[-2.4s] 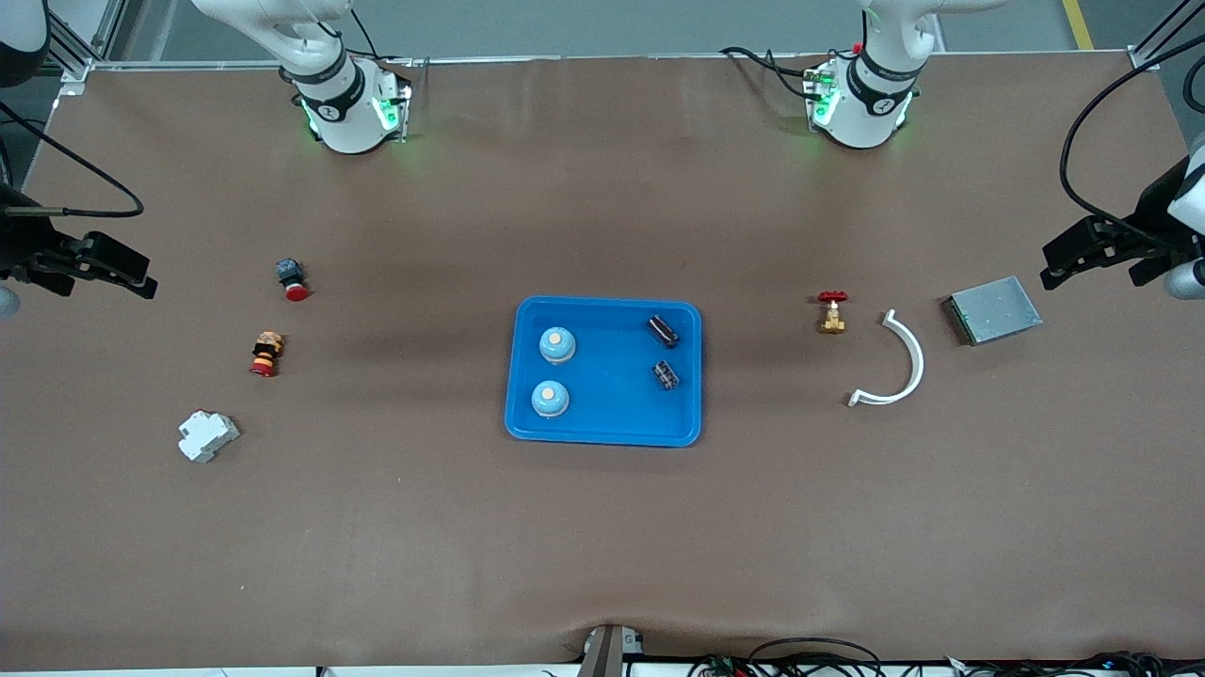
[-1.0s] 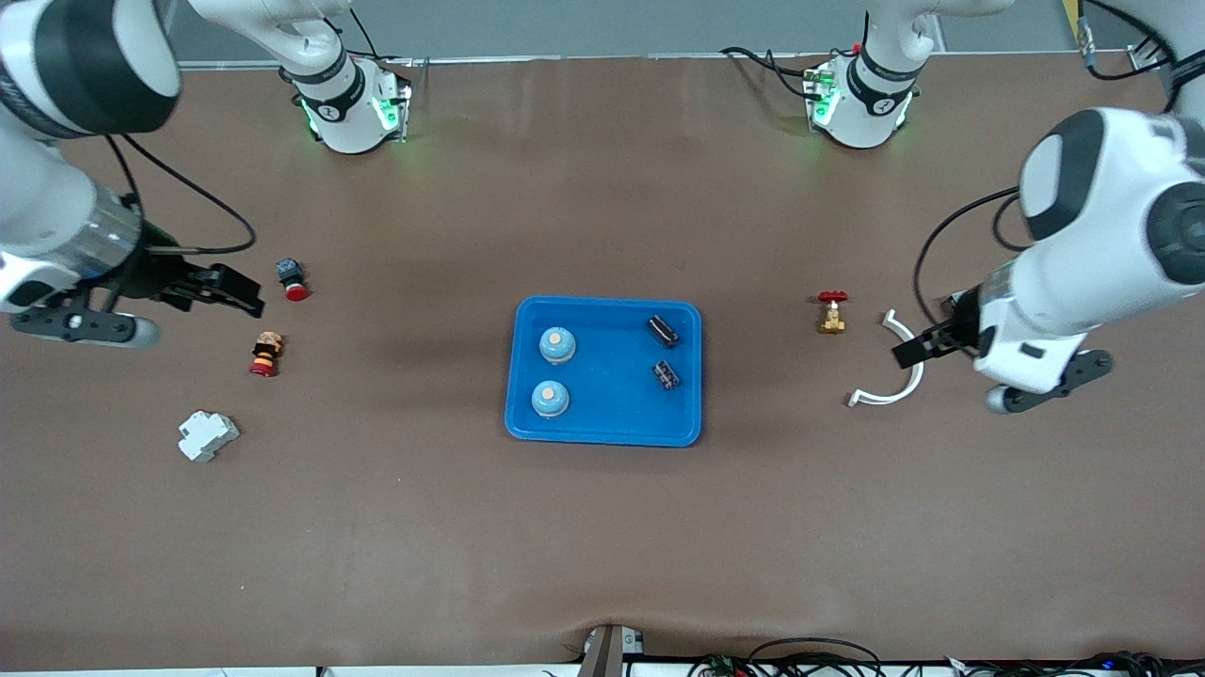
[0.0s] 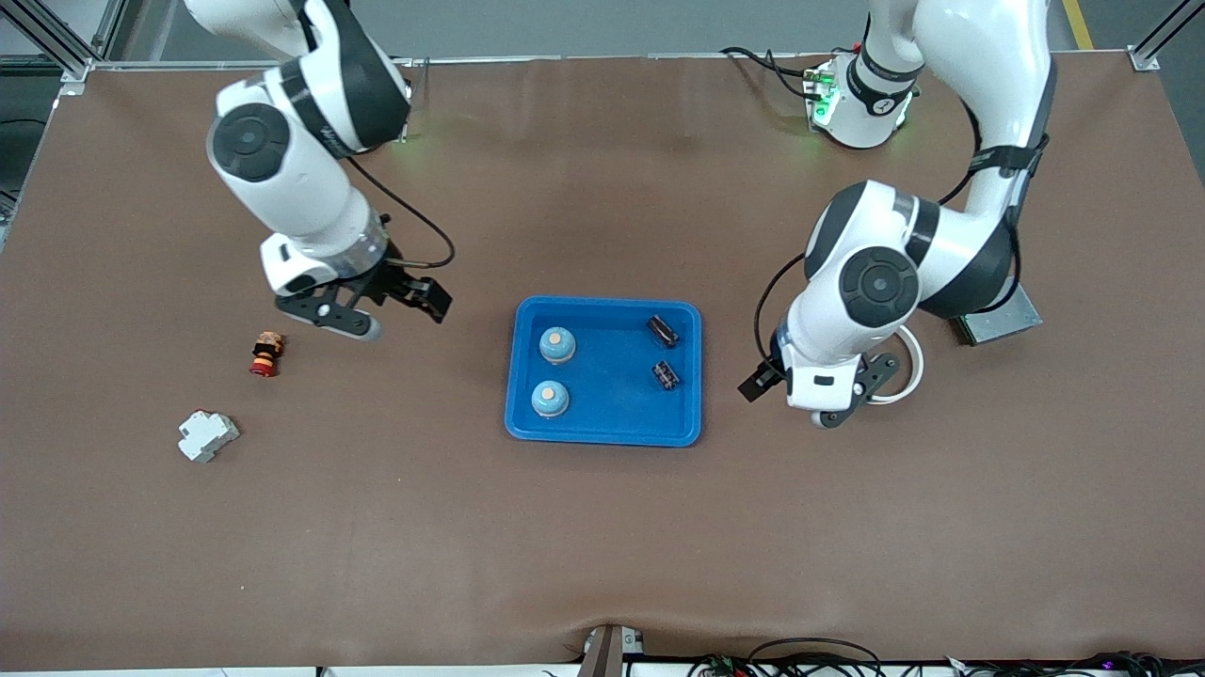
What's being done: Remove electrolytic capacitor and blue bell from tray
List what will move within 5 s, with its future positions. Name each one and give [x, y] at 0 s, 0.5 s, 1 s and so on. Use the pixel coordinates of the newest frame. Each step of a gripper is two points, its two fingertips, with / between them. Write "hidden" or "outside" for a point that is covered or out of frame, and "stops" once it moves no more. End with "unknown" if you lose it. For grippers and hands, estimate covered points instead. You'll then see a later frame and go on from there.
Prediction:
blue bell: [557, 344] [557, 344] [557, 344] [557, 344] [557, 344] hidden hidden hidden hidden [399, 348] [377, 341]
robot's left gripper: [751, 387]/[793, 349] [691, 387]/[727, 346] [662, 391]/[697, 353] [651, 402]/[685, 365] [648, 409]/[680, 374] [646, 411]/[678, 376] [640, 405]/[673, 371] [641, 405]/[674, 371] [647, 400]/[667, 379] [653, 398]/[665, 386] [672, 404]/[684, 391]
robot's right gripper: [387, 300]/[441, 317] [463, 314]/[512, 332] [489, 324]/[535, 344] [519, 335]/[563, 355] [529, 336]/[572, 357] [536, 336]/[578, 356] [547, 340]/[574, 353] [545, 343]/[574, 356] [462, 344]/[497, 353] [377, 339]/[413, 342] [356, 334]/[391, 336]

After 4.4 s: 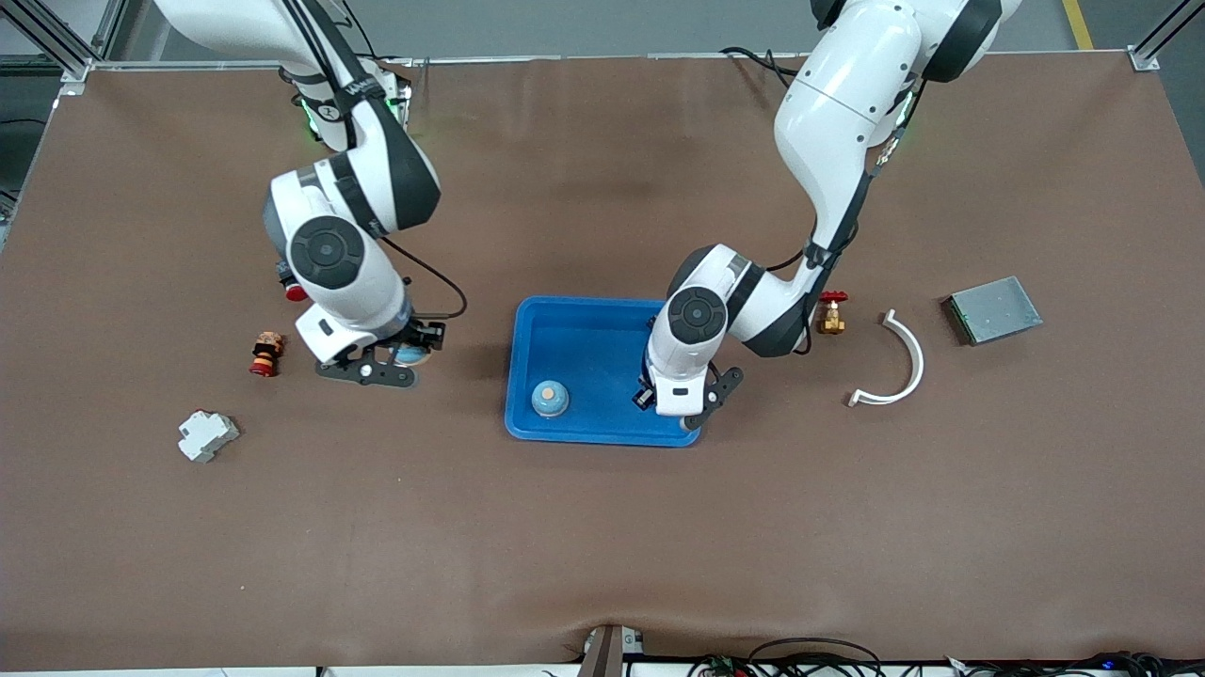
blue bell: [407, 352] [378, 340] [373, 343] [369, 346] [369, 347] [369, 348] [369, 348] hidden [369, 348] stops
robot's left gripper: [652, 397]/[664, 385] [664, 404]/[675, 391] [709, 395]/[723, 381] [814, 399]/[832, 388] [885, 400]/[905, 395] [877, 402]/[897, 398] [868, 386]/[887, 383] [870, 376]/[888, 373] stops
robot's right gripper: [390, 342]/[427, 347] [357, 334]/[393, 336] [349, 336]/[382, 337] [345, 341]/[376, 342] [348, 346]/[379, 346] [343, 348]/[383, 348] [352, 350]/[401, 353] [407, 345]/[458, 355] [459, 363]/[510, 377] [496, 376]/[544, 391] [511, 380]/[558, 396]

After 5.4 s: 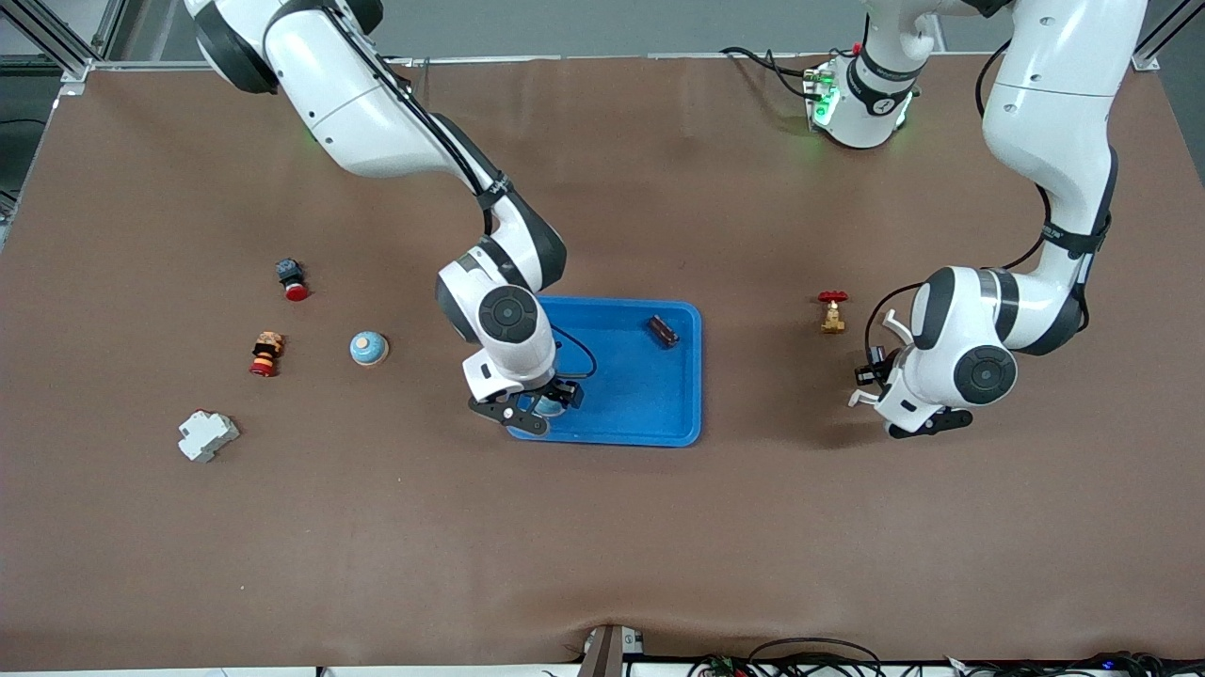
blue bell: [550, 399] [550, 399] [550, 399] [550, 399] hidden hidden [373, 411] [352, 416] stops
robot's left gripper: [870, 371]/[888, 367] [860, 376]/[903, 368] [871, 372]/[926, 357] [830, 380]/[880, 350] [775, 378]/[814, 334] [715, 368]/[744, 318] [649, 360]/[673, 311] [633, 361]/[657, 316] [643, 353]/[668, 313] stops
robot's right gripper: [518, 386]/[564, 403] [524, 388]/[570, 405] [529, 391]/[567, 406] [531, 390]/[560, 402] [515, 364]/[548, 376] [416, 395]/[453, 400] [354, 408]/[389, 408] [331, 416]/[364, 412] stops

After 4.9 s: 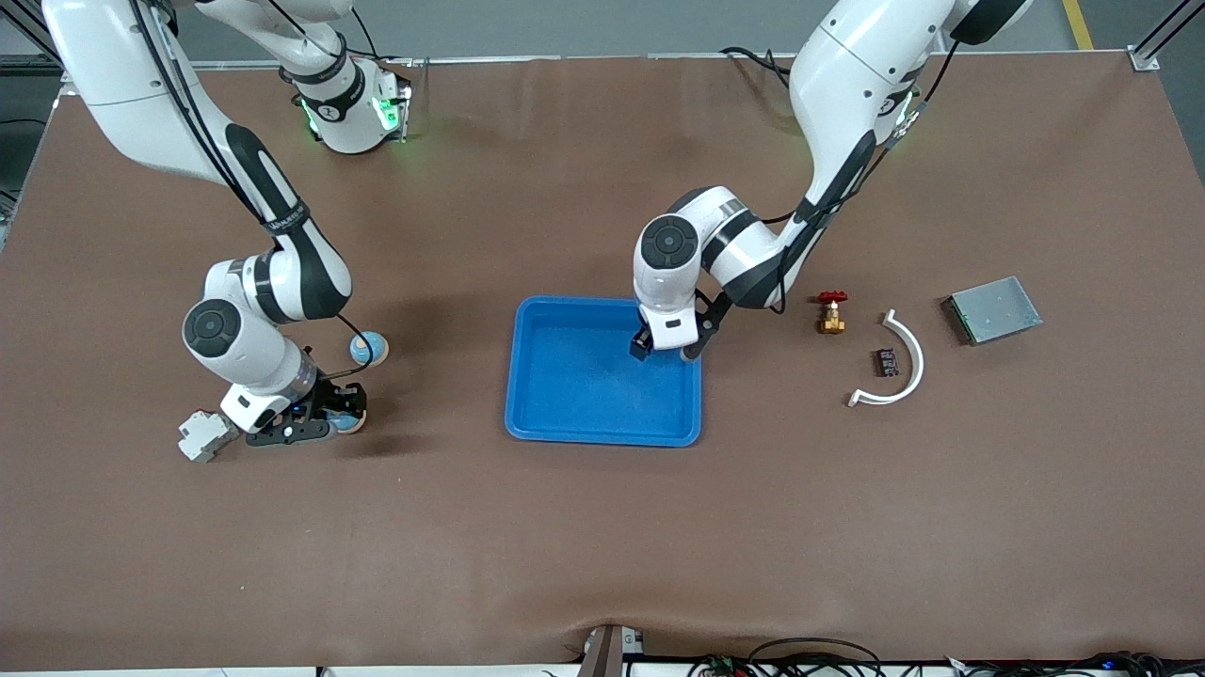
black electrolytic capacitor: hidden hidden hidden hidden hidden hidden hidden hidden hidden [958, 369] [1002, 385]
robot's left gripper: [646, 350]/[671, 312] [643, 353]/[668, 316] [642, 354]/[668, 317] [641, 359]/[668, 322] [643, 357]/[667, 324] [650, 351]/[659, 338] [660, 356]/[671, 343] [714, 363]/[728, 350] [819, 362]/[837, 352] [956, 369]/[978, 363] [998, 386]/[1020, 386]
robot's right gripper: [324, 418]/[357, 414] [327, 419]/[359, 414] [311, 419]/[360, 412] [256, 405]/[314, 398] [190, 373]/[257, 369] [101, 347]/[177, 348] [75, 318]/[154, 322] [58, 287]/[138, 292] [64, 269]/[143, 273] [83, 268]/[158, 271] [77, 263]/[152, 265]

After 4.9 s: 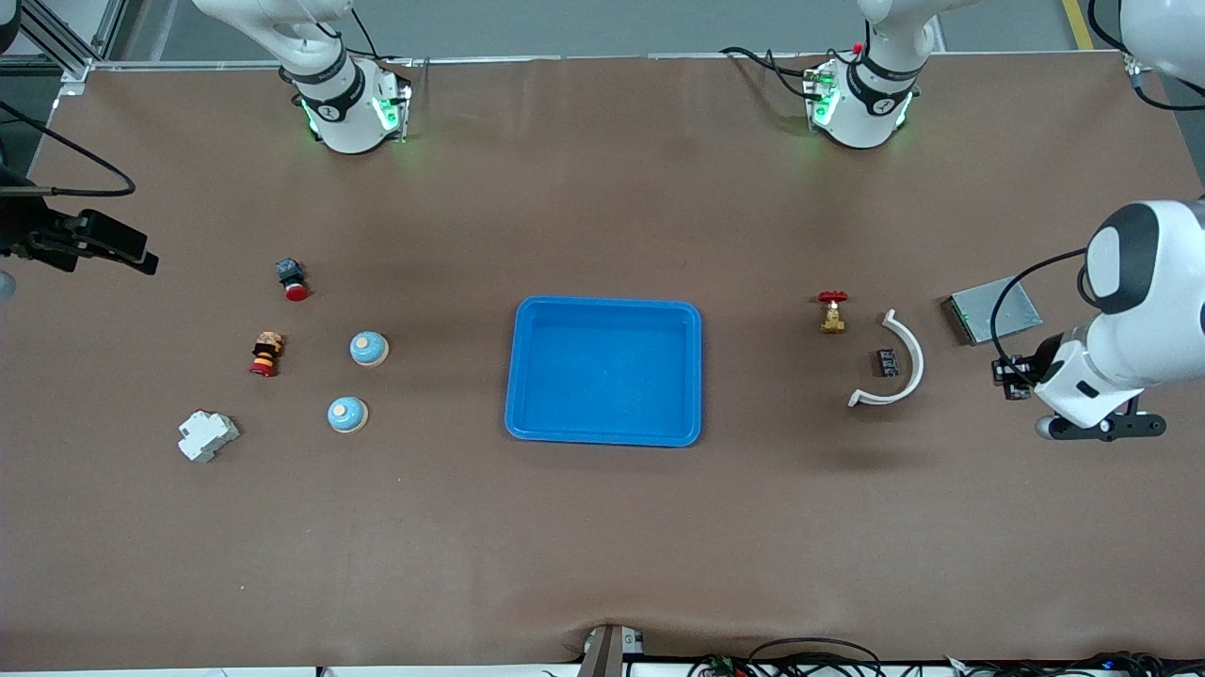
black electrolytic capacitor: [1013, 380] [975, 397] [956, 391] stops
robot's left gripper: [999, 380]/[1021, 379] [968, 400]/[989, 401] [949, 394]/[968, 396] [943, 395]/[961, 395] [938, 393]/[955, 394] [935, 393]/[958, 394] [950, 390]/[1003, 392] [994, 358]/[1054, 354] [1053, 336]/[1120, 329] [1118, 334]/[1194, 325] [1118, 331]/[1200, 324]

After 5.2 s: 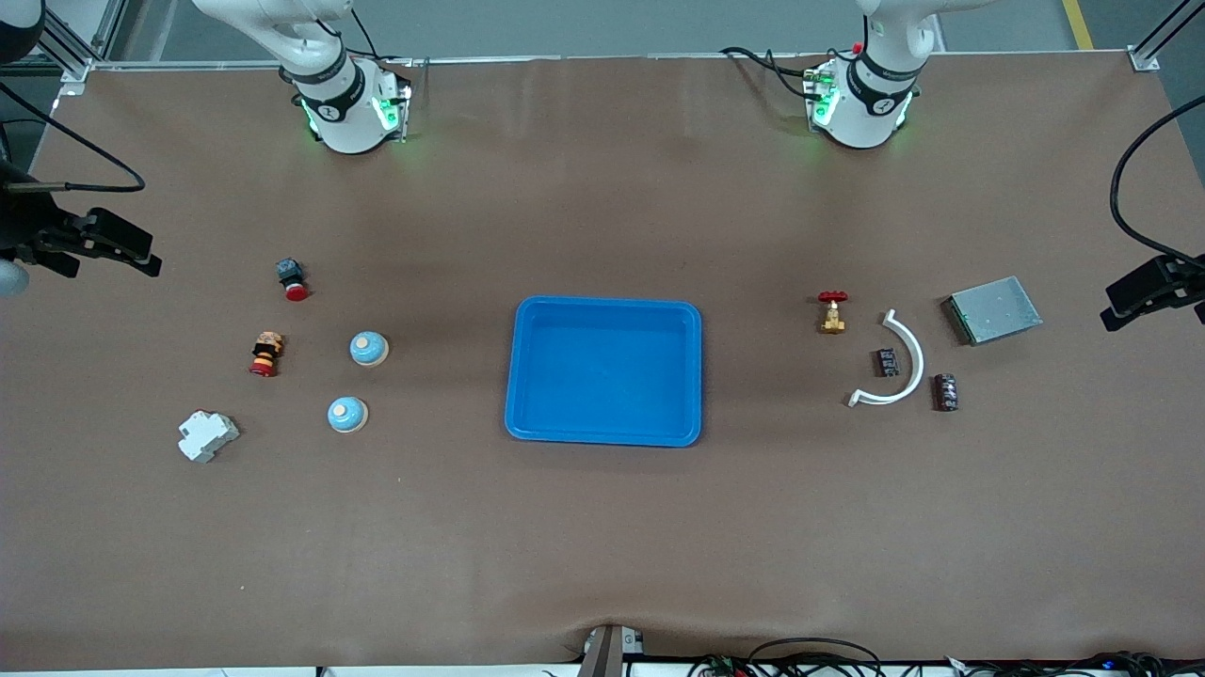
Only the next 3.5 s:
robot's left gripper: [1108, 325]/[1195, 318] [1073, 305]/[1161, 300] [1057, 284]/[1140, 280] [1036, 280]/[1118, 279] [1028, 278]/[1111, 278] [1024, 258]/[1107, 258] [1027, 239]/[1108, 238] [1020, 239]/[1099, 238]

